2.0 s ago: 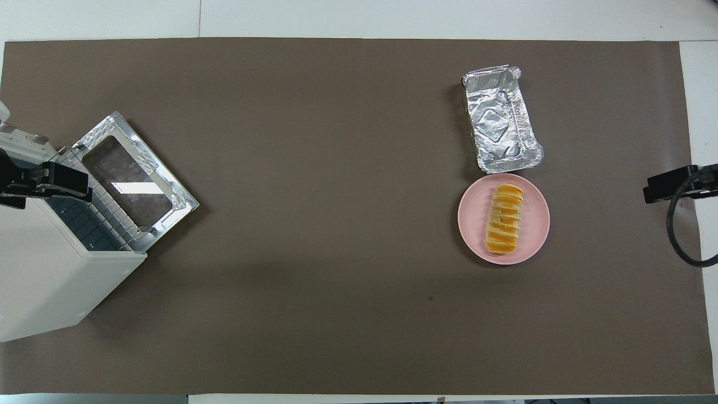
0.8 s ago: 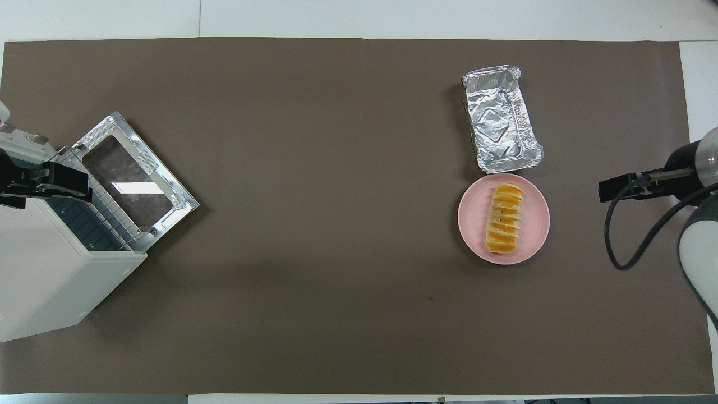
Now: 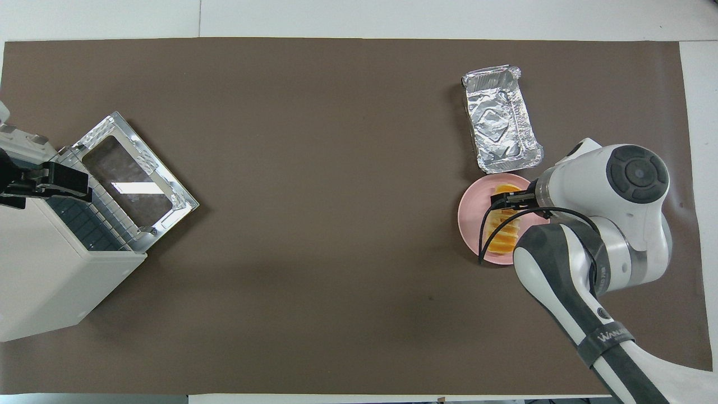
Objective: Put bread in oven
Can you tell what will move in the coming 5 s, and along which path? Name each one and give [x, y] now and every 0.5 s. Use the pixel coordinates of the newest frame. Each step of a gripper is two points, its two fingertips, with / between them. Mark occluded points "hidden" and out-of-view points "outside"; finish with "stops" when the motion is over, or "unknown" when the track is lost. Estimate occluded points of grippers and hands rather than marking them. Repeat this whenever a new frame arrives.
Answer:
yellow ridged bread: [505, 219] [505, 219] [505, 219] [505, 219] [509, 210] [522, 177] [525, 138] [512, 116] [495, 125] stops
robot's right gripper: [544, 201]/[501, 204] [538, 206]/[497, 209] [529, 208]/[489, 213] [517, 210]/[497, 212] [513, 208]/[508, 209] [524, 170]/[519, 170] [535, 117]/[531, 118] [511, 108]/[507, 110] [494, 118]/[490, 120] [506, 120]/[485, 131] [539, 99]/[502, 117]

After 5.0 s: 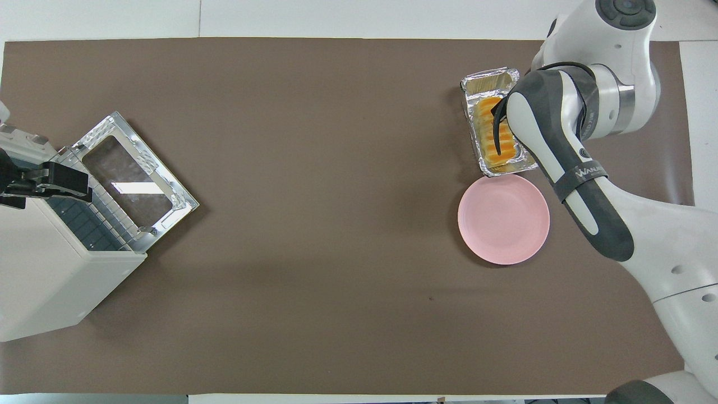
yellow ridged bread: [496, 130] [496, 130] [496, 130] [500, 129] [475, 131] [401, 139] [344, 167] [335, 178] [329, 187] stops
aluminium foil tray: [500, 121] [500, 121] [501, 121] [503, 120] [477, 122] [399, 130] [342, 156] [334, 170] [328, 181] stops
robot's left gripper: [84, 193]/[21, 200] [84, 193]/[21, 200] [84, 193]/[21, 200] [84, 193]/[21, 200] [84, 193]/[21, 200] [84, 193]/[21, 200] [84, 193]/[21, 200] [84, 193]/[21, 200] [84, 193]/[21, 200] [102, 195]/[39, 199] [171, 187]/[109, 188]
robot's right gripper: [540, 98]/[503, 116] [558, 100]/[521, 115] [544, 113]/[522, 121] [528, 119]/[527, 119] [510, 118]/[509, 118] [432, 129]/[431, 129] [363, 163]/[362, 164] [358, 175]/[357, 175] [373, 182]/[348, 182] [464, 137]/[419, 131] [617, 115]/[566, 119]

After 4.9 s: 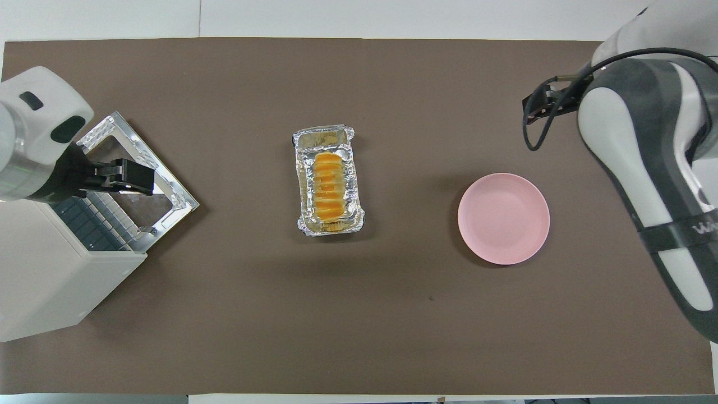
yellow ridged bread: [329, 187] [329, 187] [329, 187] [329, 187] [329, 187] [327, 187] [324, 187] [285, 178] [212, 159] [148, 162] [110, 181]
aluminium foil tray: [328, 181] [328, 181] [328, 181] [328, 181] [328, 181] [326, 181] [323, 180] [282, 171] [205, 154] [139, 158] [101, 177]
robot's left gripper: [148, 186]/[85, 189] [279, 176]/[226, 175] [353, 171]/[309, 172] [364, 171]/[327, 172] [365, 177]/[334, 178] [355, 178]/[351, 179] [350, 176]/[350, 176] [314, 162]/[313, 162] [240, 131]/[239, 131] [157, 131]/[156, 131] [127, 152]/[126, 152]
robot's right gripper: [588, 116]/[539, 119] [694, 129]/[638, 135] outside/[681, 183] outside/[677, 196] stops

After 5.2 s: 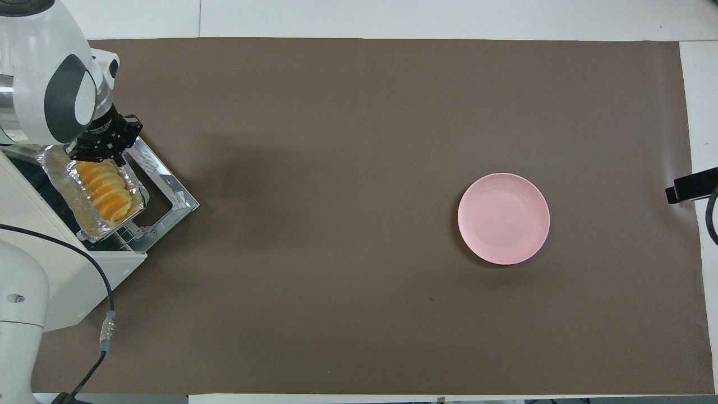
yellow ridged bread: [102, 189] [90, 205] [79, 211] [69, 211] [75, 214] stops
aluminium foil tray: [93, 185] [80, 198] [69, 201] [61, 200] [69, 203] stops
robot's left gripper: [119, 160]/[118, 161] [108, 178]/[107, 178] [91, 184]/[91, 184] [71, 187]/[71, 187] [87, 176]/[53, 194] [127, 138]/[81, 163] [115, 109]/[64, 125] [60, 117]/[3, 128] [91, 124]/[33, 132] [114, 148]/[55, 151] [126, 171]/[65, 169]

